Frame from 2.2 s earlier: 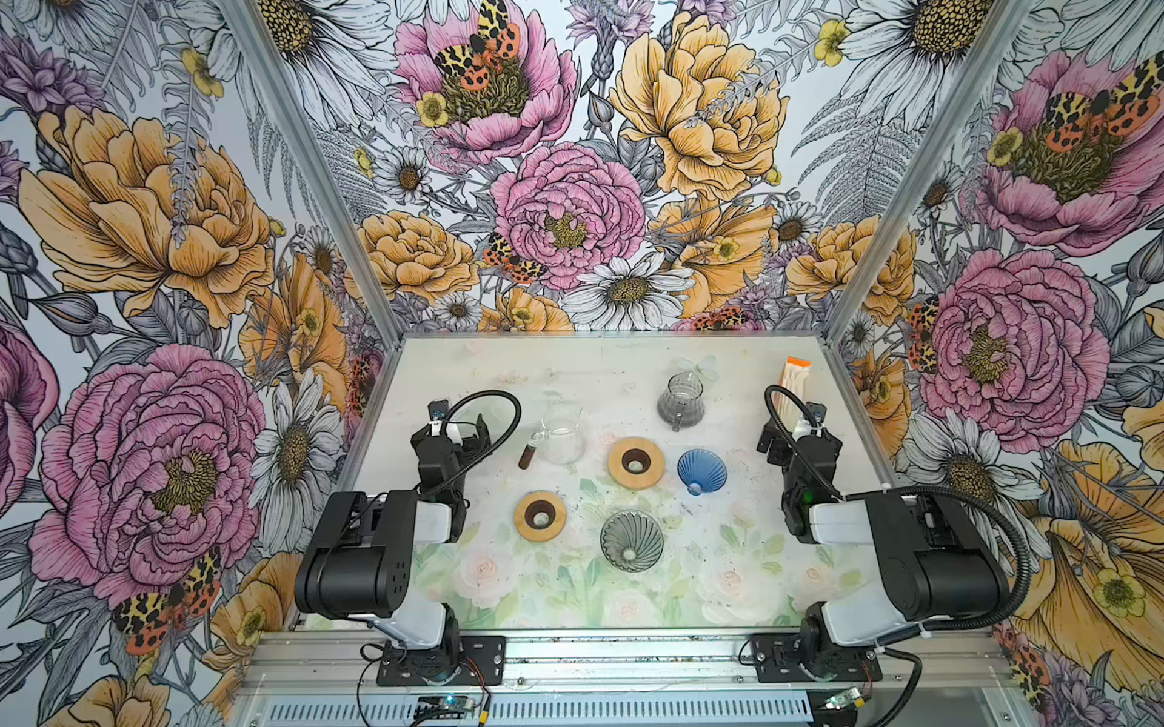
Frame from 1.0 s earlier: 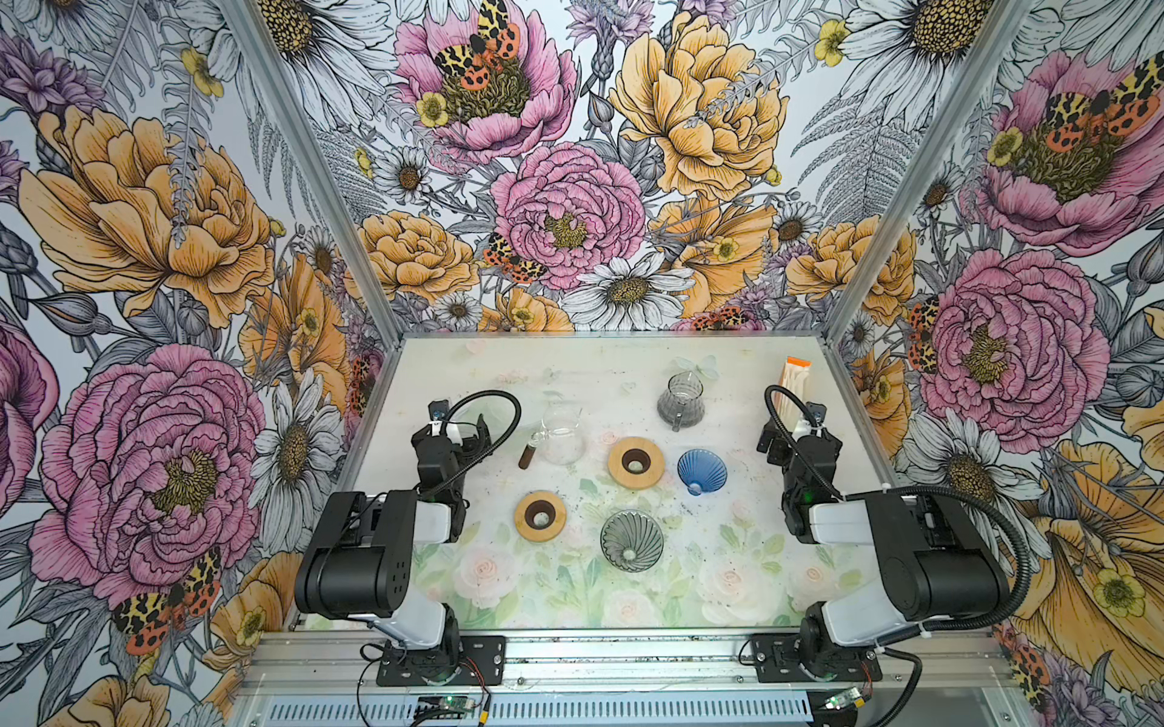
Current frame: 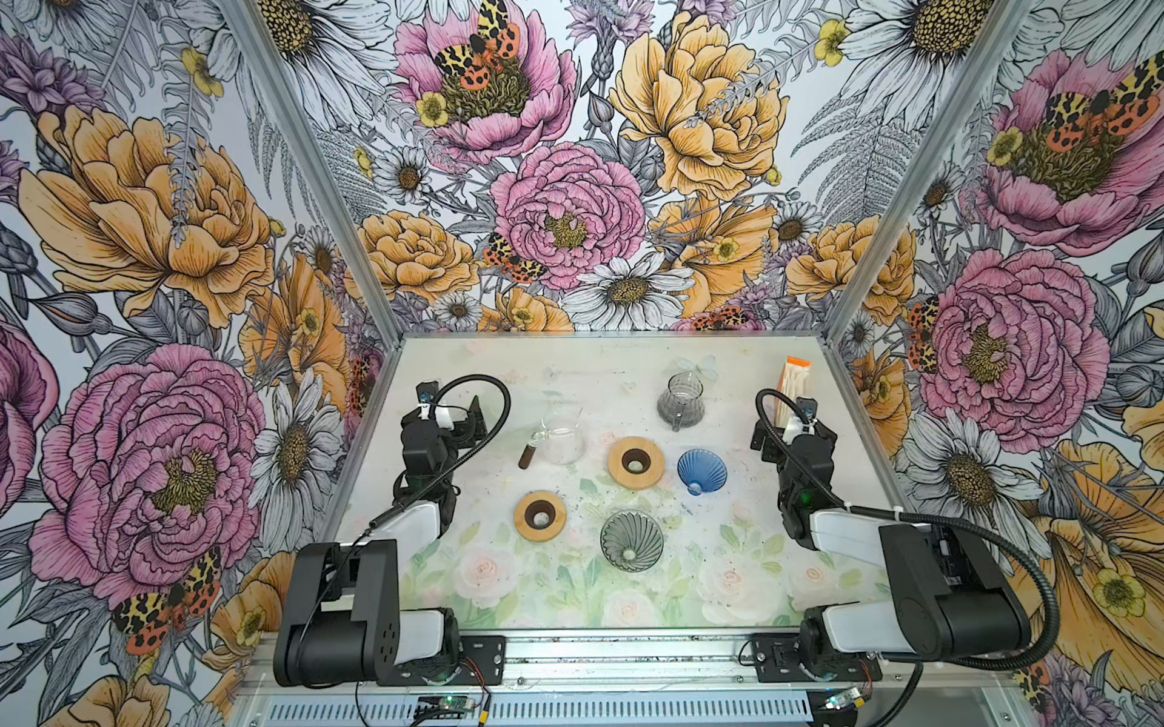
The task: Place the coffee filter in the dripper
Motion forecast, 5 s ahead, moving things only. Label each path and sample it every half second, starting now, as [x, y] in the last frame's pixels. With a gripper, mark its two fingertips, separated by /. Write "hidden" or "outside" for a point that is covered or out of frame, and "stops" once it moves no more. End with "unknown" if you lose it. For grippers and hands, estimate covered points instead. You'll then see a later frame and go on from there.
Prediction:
robot's left gripper: [429, 405]/[476, 400] [436, 381]/[485, 376] [443, 408]/[490, 398] [463, 449]/[506, 432] [488, 495]/[524, 475] [503, 531]/[532, 511] [516, 534]/[536, 516] [520, 531]/[537, 515] [524, 528]/[539, 512] [526, 519]/[539, 506] [529, 512]/[539, 502]
robot's right gripper: [767, 415]/[816, 423] [761, 388]/[813, 391] [728, 386]/[775, 377] [685, 404]/[721, 387] [649, 434]/[680, 412] [638, 452]/[668, 428] [637, 452]/[669, 431] [636, 449]/[668, 429] [634, 451]/[666, 431] stops

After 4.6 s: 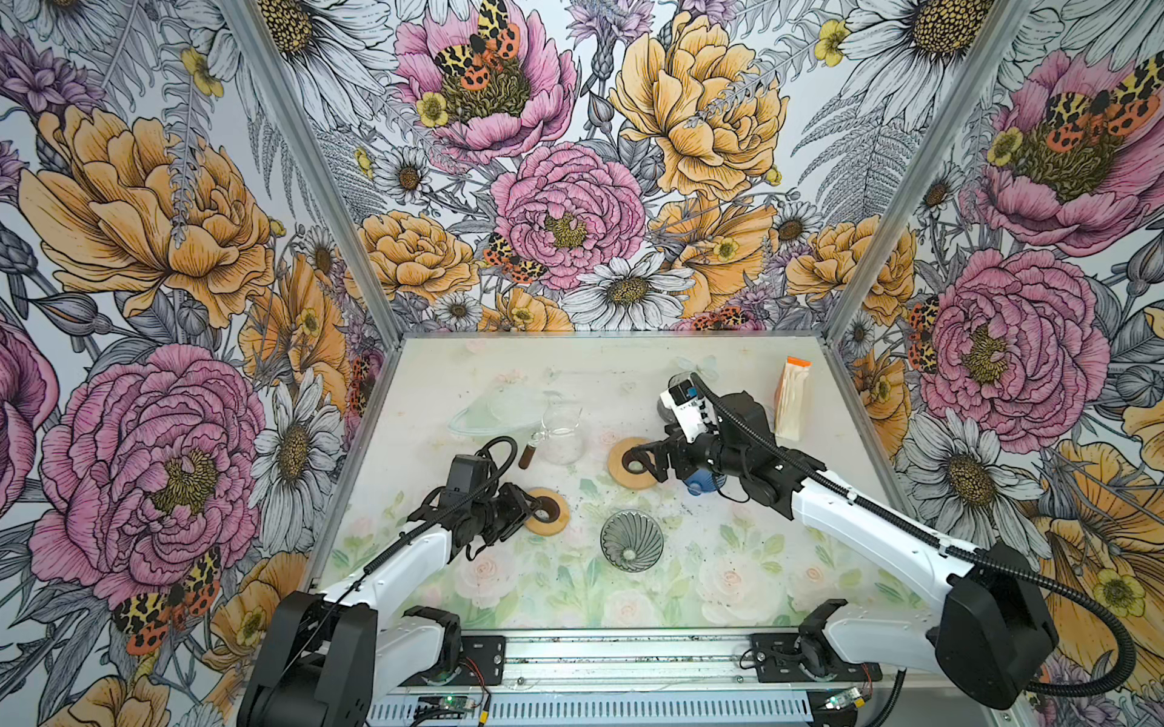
wooden dripper holder ring: [544, 511] [545, 506] [546, 501] [547, 496] [557, 476] [567, 455] [566, 430] [560, 407] stops
robot's left gripper: [527, 517]/[539, 504] [530, 512]/[540, 502] [533, 503]/[538, 497] [534, 493]/[538, 489] [540, 486]/[544, 483] [553, 454]/[557, 451] [553, 420]/[556, 418] [544, 403]/[546, 400] stops

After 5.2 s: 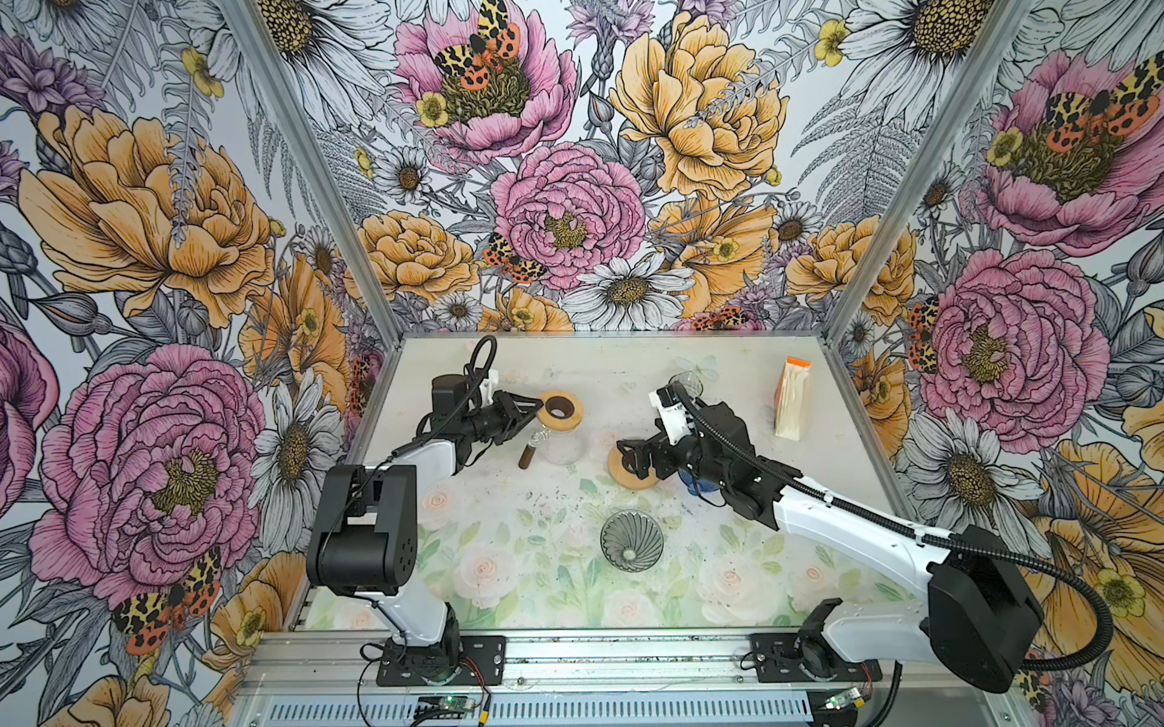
robot's left gripper: [539, 409]/[542, 403] [533, 415]/[540, 402] [526, 418]/[538, 400] [512, 409]/[535, 396] [506, 407]/[541, 413] [523, 448]/[558, 477] [533, 470]/[565, 508] [531, 473]/[562, 512] stops
robot's right gripper: [618, 444]/[655, 423] [618, 443]/[654, 423] [616, 444]/[652, 421] [613, 438]/[648, 413] [624, 461]/[658, 437] [632, 485]/[664, 463] [641, 514]/[672, 500] [635, 533]/[660, 519] [642, 539]/[659, 529] [640, 543]/[652, 535] [643, 541]/[648, 537]

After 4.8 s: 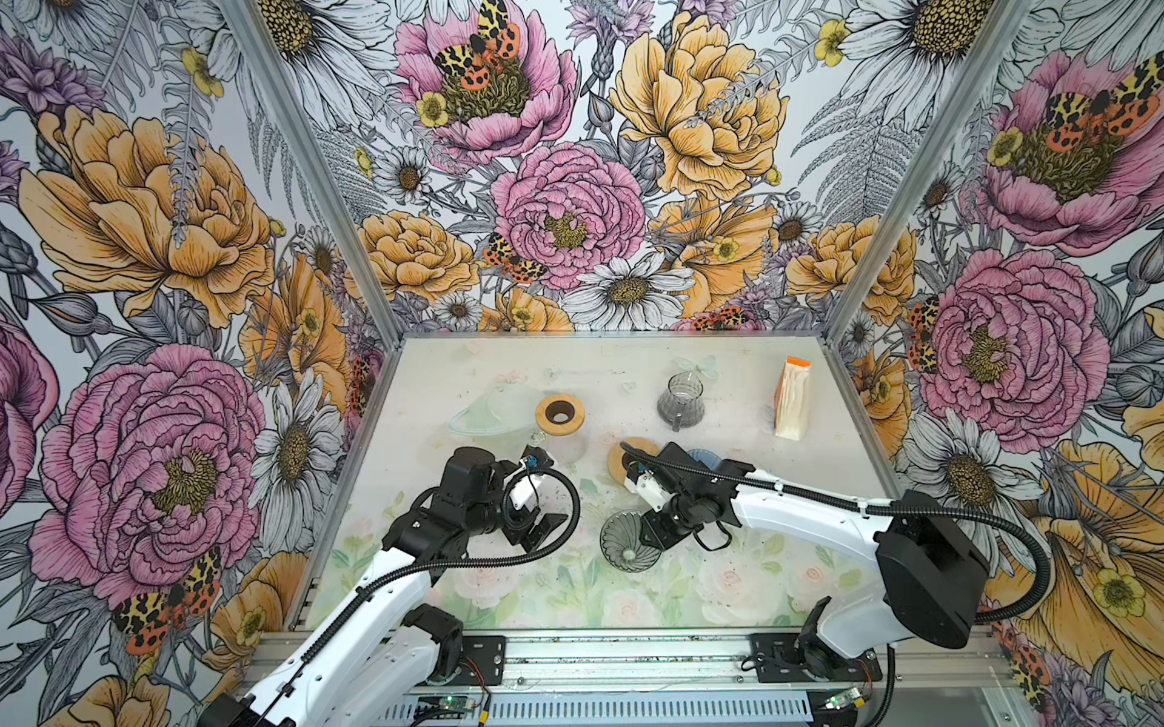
wooden dripper holder ring: [560, 414] [560, 414] [560, 414] [560, 414] [560, 414] [560, 414] [561, 417] [562, 423] [564, 438] [566, 448] [566, 451]
grey ribbed glass dripper: [631, 542] [629, 543] [623, 533] [606, 492] [588, 447] [570, 402] [566, 404] [566, 411] [567, 425] [567, 435] [567, 438]
clear glass carafe with brown handle: [557, 436] [557, 436] [557, 436] [557, 436] [557, 436] [557, 436] [558, 437] [558, 442] [559, 454] [561, 463] [562, 467]
robot's left gripper: [535, 479]/[565, 518] [537, 479]/[566, 519] [537, 469]/[567, 510] [530, 446]/[565, 484] [516, 425]/[554, 459] [504, 416]/[544, 446] [501, 420]/[542, 449] [499, 419]/[540, 447] [496, 417]/[538, 444] [494, 411]/[536, 432] [493, 407]/[536, 424]
robot's right gripper: [642, 541]/[650, 536] [641, 539]/[644, 537] [635, 525]/[637, 524] [617, 469]/[619, 468] [594, 417]/[597, 416] [580, 394]/[583, 393] [578, 401]/[581, 401] [579, 411]/[582, 411] [578, 426]/[581, 426] [582, 436]/[586, 436] [576, 415]/[584, 413]

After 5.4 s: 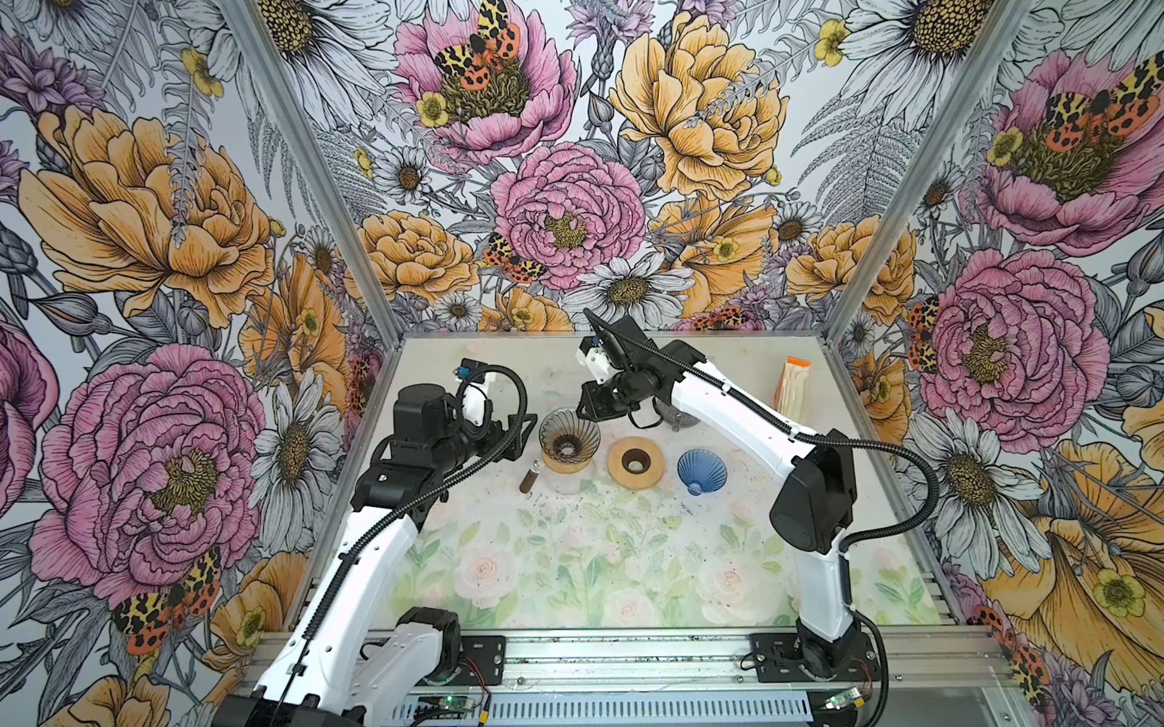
robot's left gripper: [493, 407]/[535, 418] [501, 422]/[538, 428] [507, 417]/[539, 419] [520, 425]/[544, 425] [527, 427]/[546, 425] [529, 428]/[546, 426] [531, 428]/[545, 427] [533, 431]/[545, 429] [536, 428]/[545, 428] stops

